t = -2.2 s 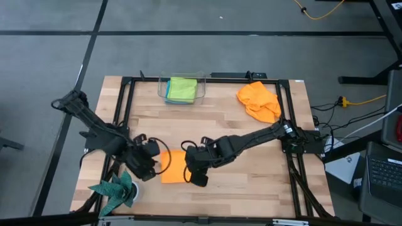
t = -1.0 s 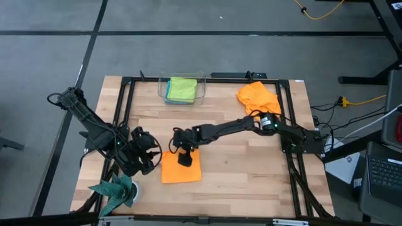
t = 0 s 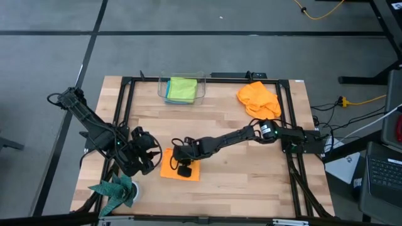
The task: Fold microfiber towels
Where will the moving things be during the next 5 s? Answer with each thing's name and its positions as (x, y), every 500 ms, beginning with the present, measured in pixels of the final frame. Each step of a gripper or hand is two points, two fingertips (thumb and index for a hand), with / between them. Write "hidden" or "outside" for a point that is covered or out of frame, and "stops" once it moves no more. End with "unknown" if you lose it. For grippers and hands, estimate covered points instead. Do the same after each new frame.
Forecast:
orange microfiber towel: (180, 164) (182, 147) (183, 118) (184, 80) (186, 82) (184, 89) stops
human hand: outside outside outside outside (196, 216)/(203, 215) (192, 222)/(199, 219) (192, 219)/(196, 215) (193, 211)/(196, 205) (203, 214)/(207, 203) (231, 220)/(239, 213) outside
robot's left gripper: (158, 147)/(160, 153) (158, 147)/(160, 153) (158, 147)/(160, 152) (159, 145)/(161, 150) (159, 144)/(161, 149) (160, 142)/(162, 148) (161, 140)/(163, 145) stops
robot's right gripper: (183, 163)/(183, 161) (181, 146)/(181, 145) (176, 115)/(176, 115) (181, 78)/(181, 77) (181, 81)/(181, 81) (180, 92)/(180, 91) (179, 92)/(179, 91) (180, 90)/(181, 84) (186, 70)/(191, 61) (213, 80)/(219, 72) (228, 85)/(235, 78)

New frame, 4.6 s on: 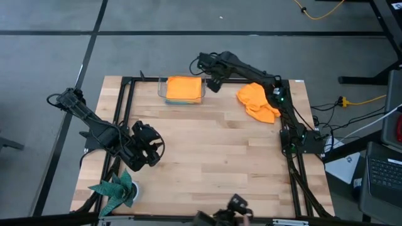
orange microfiber towel: (259, 102) (259, 102) (259, 102) (259, 102) (260, 102) (256, 106) (236, 129) (216, 152) (210, 165) stops
robot's left gripper: (161, 138)/(164, 143) (161, 138)/(164, 143) (162, 137)/(164, 142) (162, 137)/(164, 142) (162, 137)/(164, 142) (162, 137)/(164, 142) (162, 139)/(165, 144) (187, 153)/(187, 159) (198, 162)/(198, 167) (196, 163)/(196, 168) (191, 163)/(192, 167)
robot's right gripper: (220, 79)/(225, 71) (228, 92)/(234, 85) (241, 99)/(248, 92) (237, 106)/(244, 100) (236, 106)/(243, 100) (237, 107)/(240, 105) (215, 131)/(216, 131) (208, 161)/(208, 161) (223, 191)/(223, 190) (224, 196)/(224, 196) (222, 196)/(222, 196)

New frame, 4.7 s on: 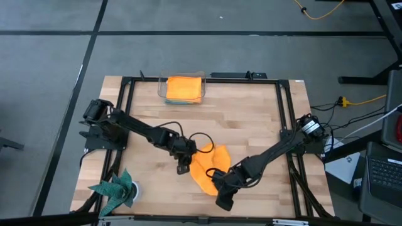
robot's left gripper: (190, 160)/(191, 165) (194, 163)/(194, 167) (197, 171)/(197, 175) (199, 168)/(199, 171) (195, 165)/(195, 165) (192, 159)/(192, 159) (193, 154)/(193, 154) (187, 154)/(187, 154) (189, 161)/(189, 161) stops
robot's right gripper: (222, 196)/(222, 196) (222, 196)/(222, 196) (221, 196)/(221, 196) (221, 196)/(221, 196) (218, 193)/(218, 191) (219, 171)/(220, 170) (216, 165)/(223, 158) (220, 193)/(225, 187) (216, 201)/(221, 195) (217, 196)/(223, 190) (213, 193)/(218, 188)

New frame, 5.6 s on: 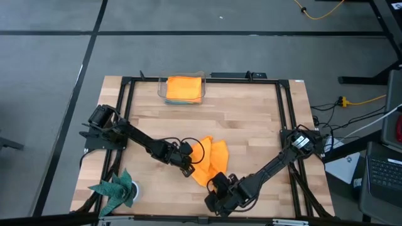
orange microfiber towel: (209, 161) (209, 162) (210, 161) (209, 161) (201, 160) (192, 155) (191, 161) (195, 176) (195, 156) (194, 138) (194, 133)
robot's left gripper: (189, 161)/(189, 161) (189, 161)/(189, 161) (190, 161)/(190, 161) (189, 161)/(189, 161) (189, 152)/(189, 152) (167, 132)/(167, 132) (159, 139)/(159, 139) (160, 156)/(160, 156) (169, 137)/(169, 137) (167, 107)/(167, 107) (167, 109)/(167, 109)
robot's right gripper: (210, 193)/(216, 187) (211, 196)/(217, 191) (221, 189)/(222, 188) (231, 185)/(231, 185) (228, 175)/(228, 175) (229, 166)/(229, 166) (241, 169)/(241, 169) (245, 194)/(245, 194) (240, 165)/(240, 165) (237, 128)/(237, 128) (231, 131)/(231, 131)

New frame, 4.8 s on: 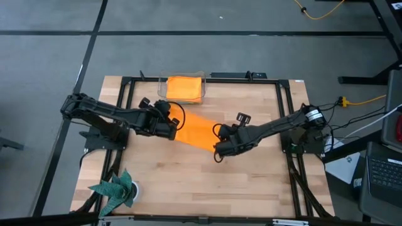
orange microfiber towel: (193, 130) (197, 149) (197, 183) (193, 192) (193, 176) (193, 160) (189, 157) (187, 160) stops
robot's left gripper: (167, 105)/(167, 105) (171, 131)/(171, 131) (172, 173)/(172, 173) (178, 161)/(178, 161) (178, 135)/(178, 135) (177, 122)/(177, 122) (172, 119)/(172, 119) (162, 133)/(162, 133) (156, 150)/(156, 150) (155, 155)/(155, 156) (143, 148)/(144, 153)
robot's right gripper: (233, 128)/(233, 128) (227, 149)/(227, 149) (237, 200)/(237, 200) (233, 172)/(233, 172) (234, 151)/(234, 151) (235, 141)/(235, 141) (231, 145)/(231, 145) (216, 173)/(216, 173) (215, 183)/(215, 183) (216, 186)/(216, 184) (219, 193)/(219, 190)

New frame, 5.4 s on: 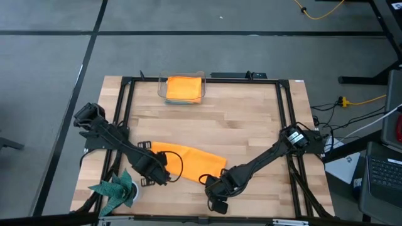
robot's left gripper: (147, 161)/(147, 166) (140, 151)/(141, 156) (144, 160)/(145, 167) (148, 165)/(149, 174) (149, 162)/(150, 171) stops
robot's right gripper: (219, 197)/(219, 194) (216, 201)/(217, 198) (216, 200)/(217, 198) (216, 200)/(217, 198) (217, 198)/(218, 196) (212, 201)/(214, 195) (208, 203)/(211, 196) (210, 190)/(213, 183) (212, 187)/(215, 180) (211, 185)/(213, 180) (211, 184)/(211, 184)

